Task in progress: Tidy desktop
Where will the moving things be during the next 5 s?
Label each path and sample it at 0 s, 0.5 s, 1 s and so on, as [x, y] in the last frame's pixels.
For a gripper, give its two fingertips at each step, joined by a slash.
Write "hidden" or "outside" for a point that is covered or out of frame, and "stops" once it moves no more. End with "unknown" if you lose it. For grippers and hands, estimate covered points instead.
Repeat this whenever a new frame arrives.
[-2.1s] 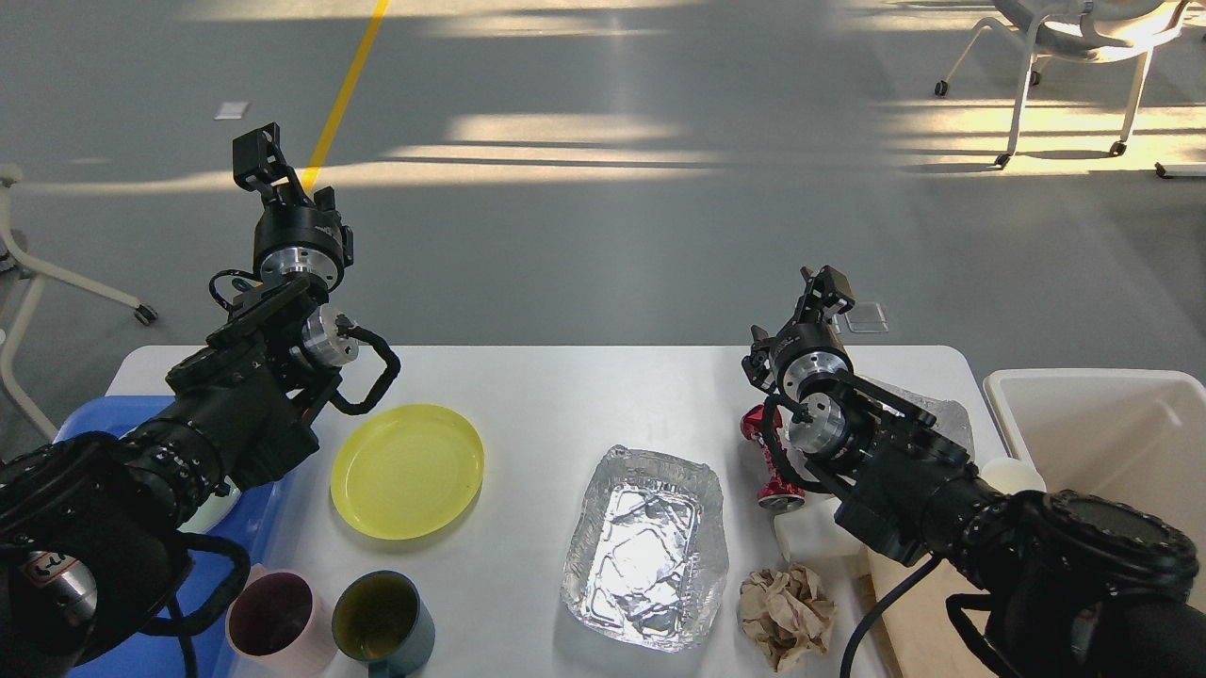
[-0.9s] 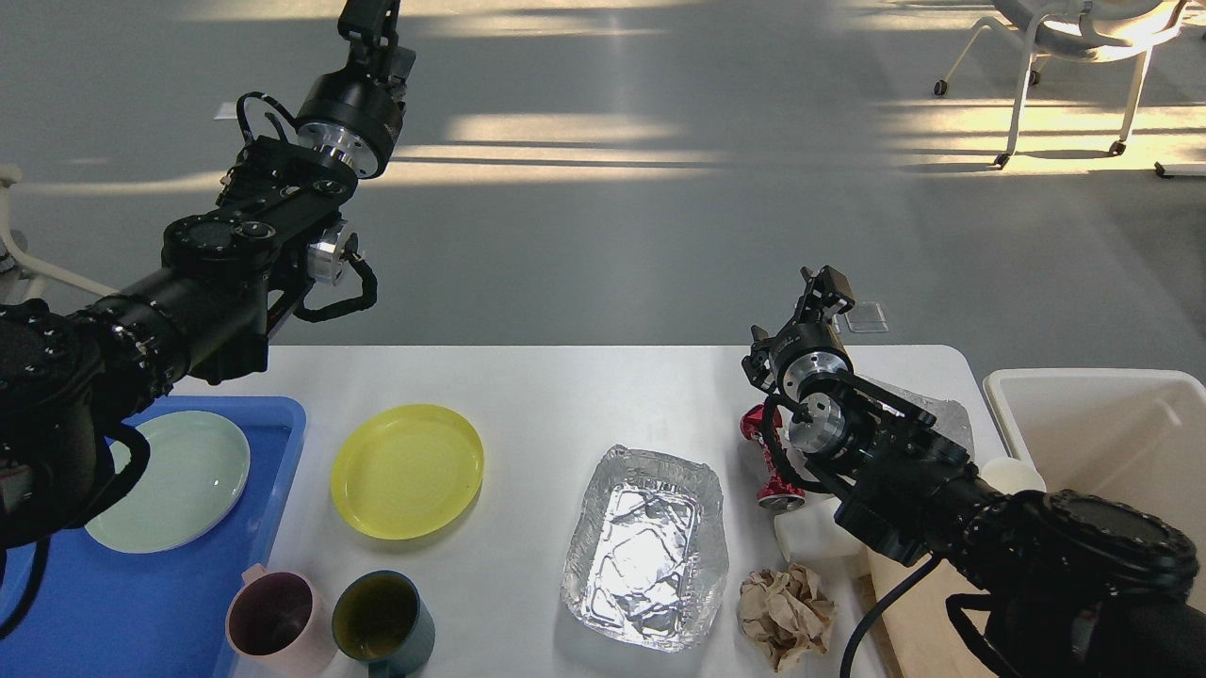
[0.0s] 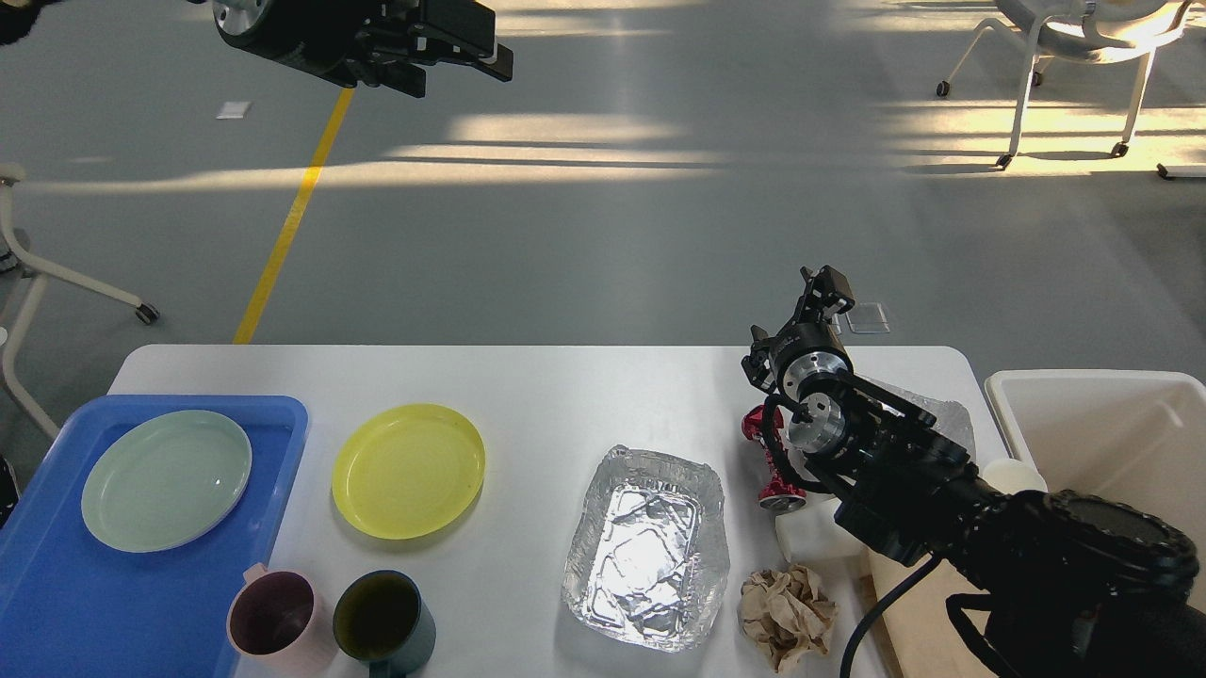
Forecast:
robot's left gripper: [503, 61]/[421, 76] [435, 29]/[325, 45] outside outside [303, 206]/[191, 212] [265, 379]/[162, 394] [216, 508]/[109, 529] [200, 600]/[90, 617] [227, 613]/[129, 618] [260, 616]/[172, 618] [267, 629]/[237, 630]

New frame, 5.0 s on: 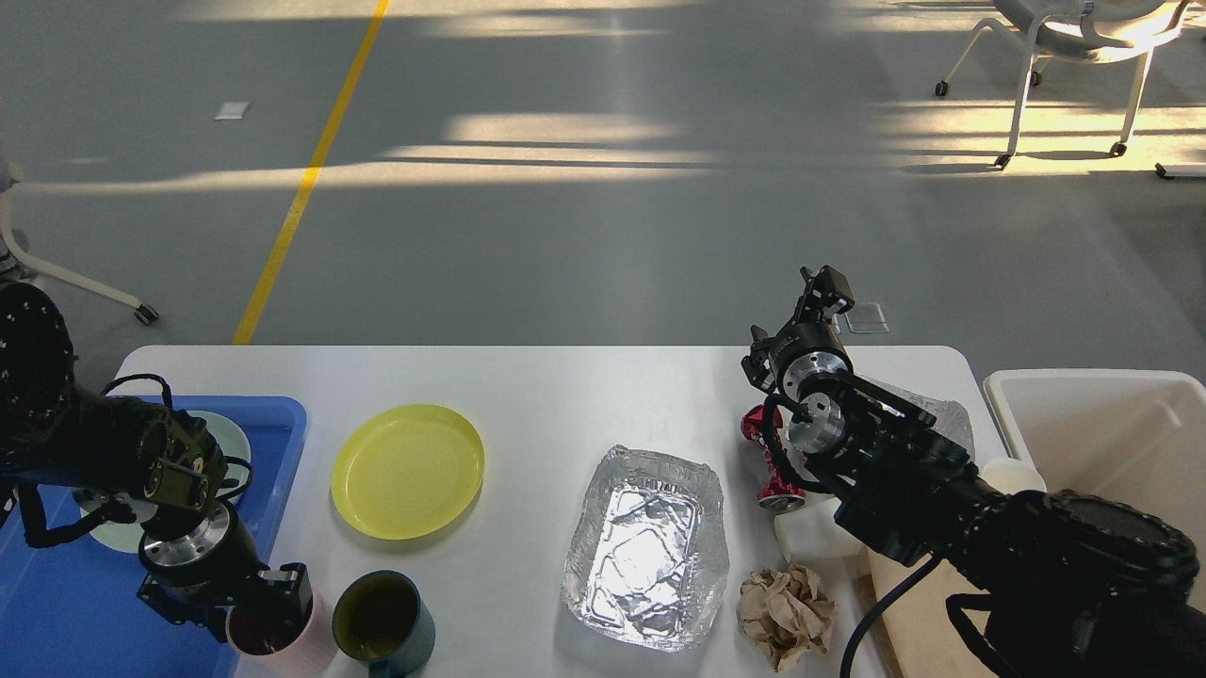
pink mug: [281, 623] [288, 624] [269, 622] [249, 552] [184, 324] [91, 146] [34, 273] [3, 569] [0, 575] [1, 609] [5, 625]
robot's left gripper: [266, 629]/[239, 630] [248, 632]/[248, 632] [224, 628]/[224, 628] [205, 579]/[205, 579] [137, 326]/[137, 326] outside outside outside outside outside outside

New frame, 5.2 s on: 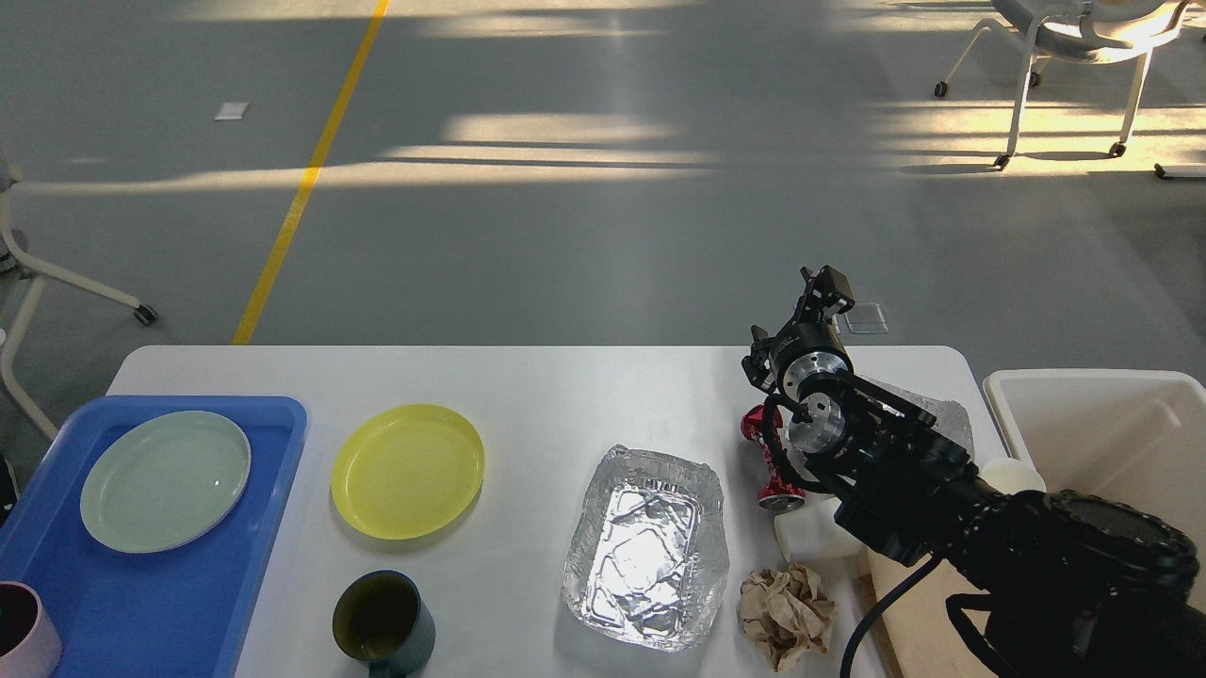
robot's left gripper: outside outside outside [45, 311]/outside [215, 94]/[154, 101] outside [341, 18]/[259, 5] [391, 243]/[327, 234] [341, 484]/[286, 481] [312, 582]/[259, 577] [335, 606]/[284, 600]

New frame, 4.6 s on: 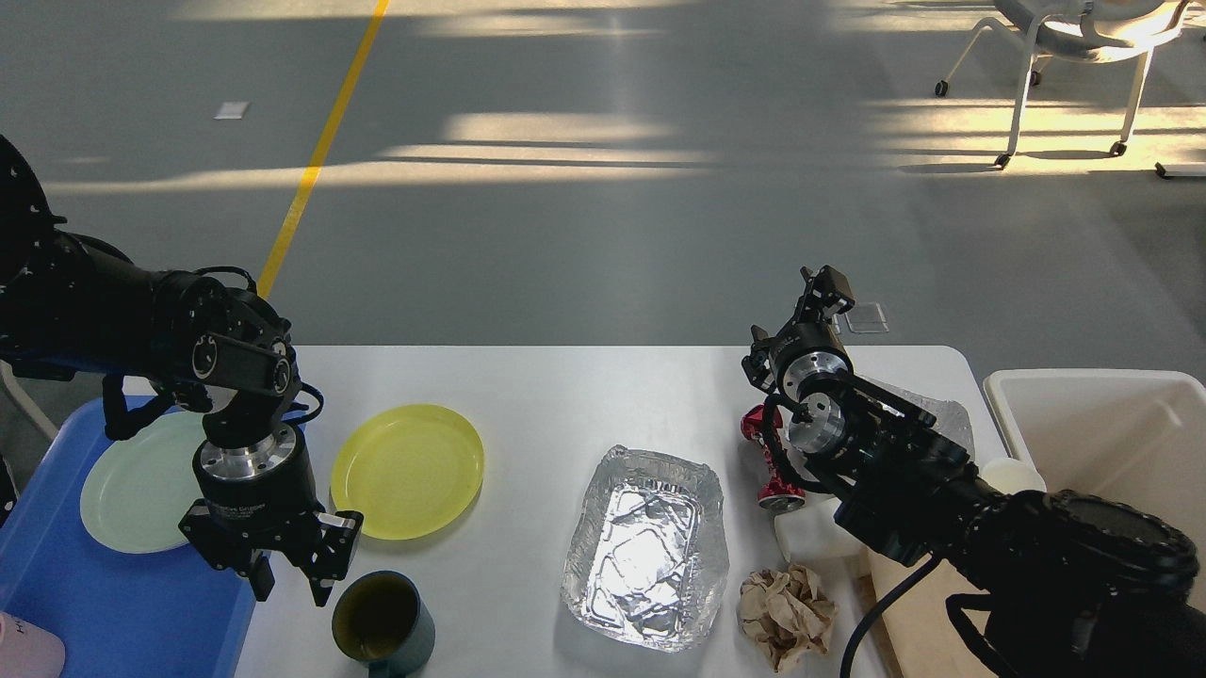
dark teal mug: [383, 625] [383, 625] [383, 625] [383, 628] [375, 639] [338, 580] [274, 441] [227, 223] [198, 73] [144, 423] [126, 569]
robot's left gripper: [315, 590]/[262, 585] [340, 609]/[290, 603] [347, 619]/[299, 611] [355, 612]/[333, 609] [332, 634]/[332, 634] [305, 603]/[305, 603] [211, 396]/[211, 396] [147, 106]/[147, 106] [129, 76]/[129, 76] [82, 418]/[82, 418] [64, 594]/[64, 594]

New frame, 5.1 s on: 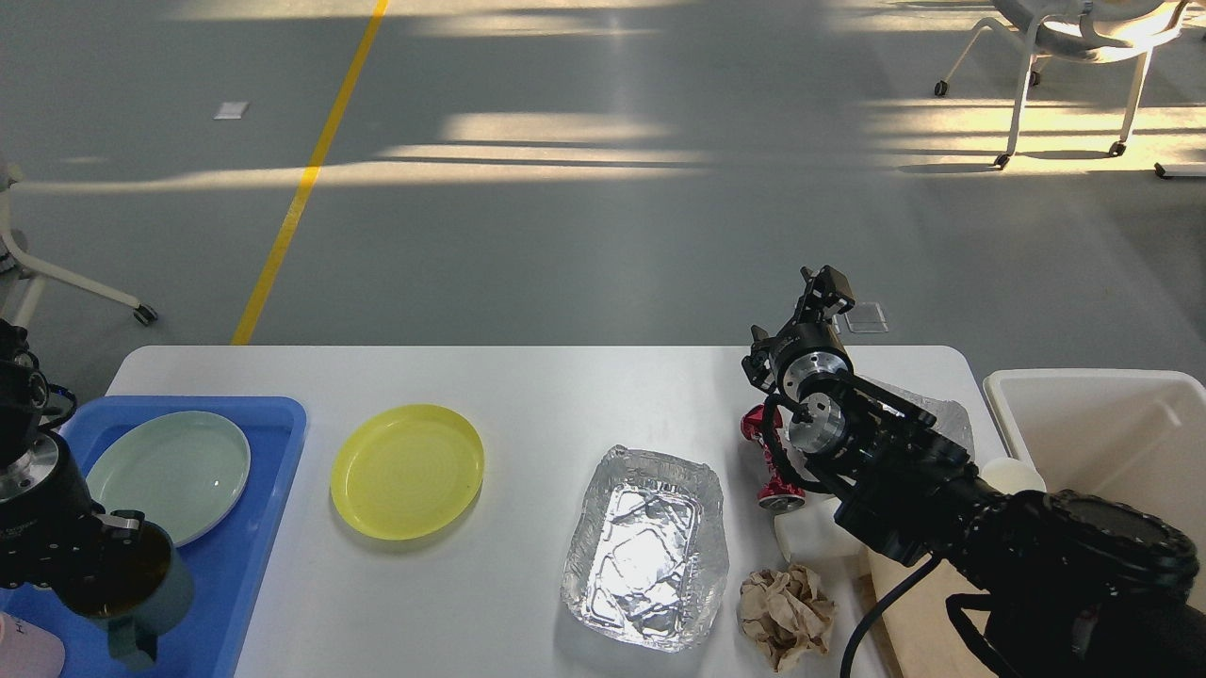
dark teal mug: [124, 586] [137, 601] [124, 618] [114, 631] [106, 642] stops
robot's left gripper: [67, 593]/[67, 593] [83, 606]/[83, 606] [81, 635]/[59, 639] [91, 647]/[26, 661] [73, 574]/outside [171, 265]/[90, 275] [335, 71]/[249, 77] [319, 266]/[230, 276] [352, 414]/[279, 427] [375, 496]/[310, 505] [362, 501]/[304, 528]

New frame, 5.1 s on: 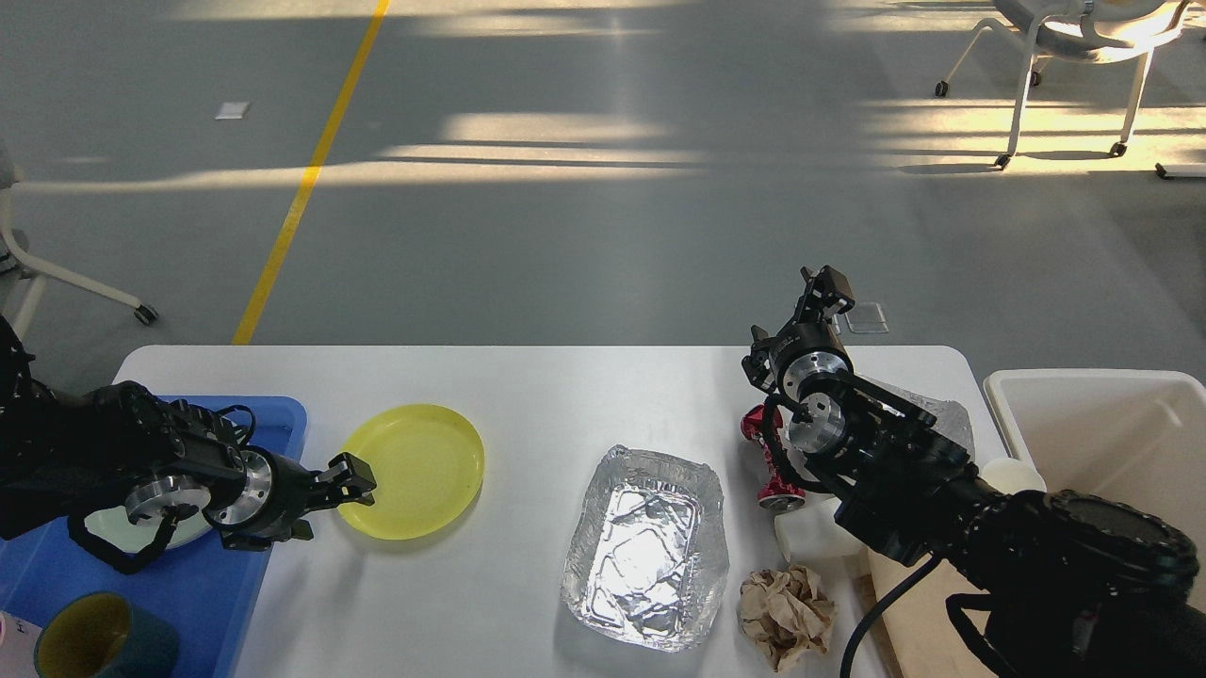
yellow plate: [407, 471] [407, 471] [405, 473] [401, 484] [410, 505] [364, 419] [304, 272] [306, 151] [316, 54] [178, 338] [142, 398]
robot's left gripper: [359, 494]/[303, 525] [365, 494]/[317, 532] [350, 518]/[324, 539] [343, 532]/[336, 537] [339, 549]/[339, 549] [310, 508]/[310, 508] [192, 262]/[192, 262] [186, 12]/[186, 12] outside [52, 343]/[52, 343] [31, 413]/[31, 413]

